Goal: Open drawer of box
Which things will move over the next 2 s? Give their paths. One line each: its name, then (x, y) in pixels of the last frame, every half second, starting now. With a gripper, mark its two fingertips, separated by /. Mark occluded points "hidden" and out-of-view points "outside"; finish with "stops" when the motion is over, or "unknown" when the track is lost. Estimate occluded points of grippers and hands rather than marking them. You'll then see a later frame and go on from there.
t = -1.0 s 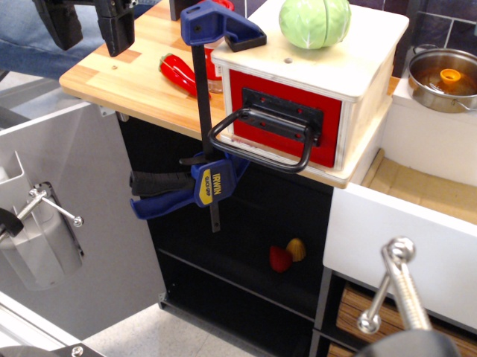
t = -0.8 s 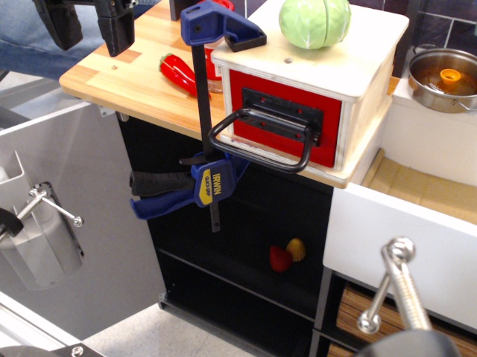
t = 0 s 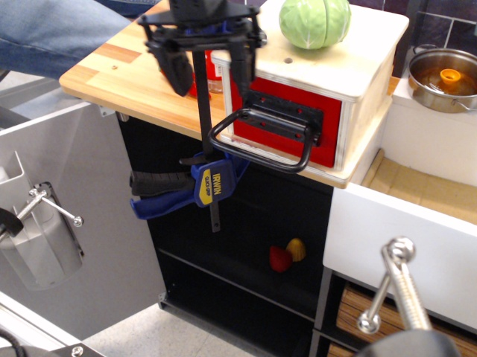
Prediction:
red wooden drawer with black handle: (281, 121) (281, 121) (281, 121) (276, 128) (256, 152)
black robot gripper: (183, 94)/(243, 93) (211, 129)/(268, 133) (236, 152)/(291, 164) (227, 166)/(281, 180) (195, 203)/(249, 220)

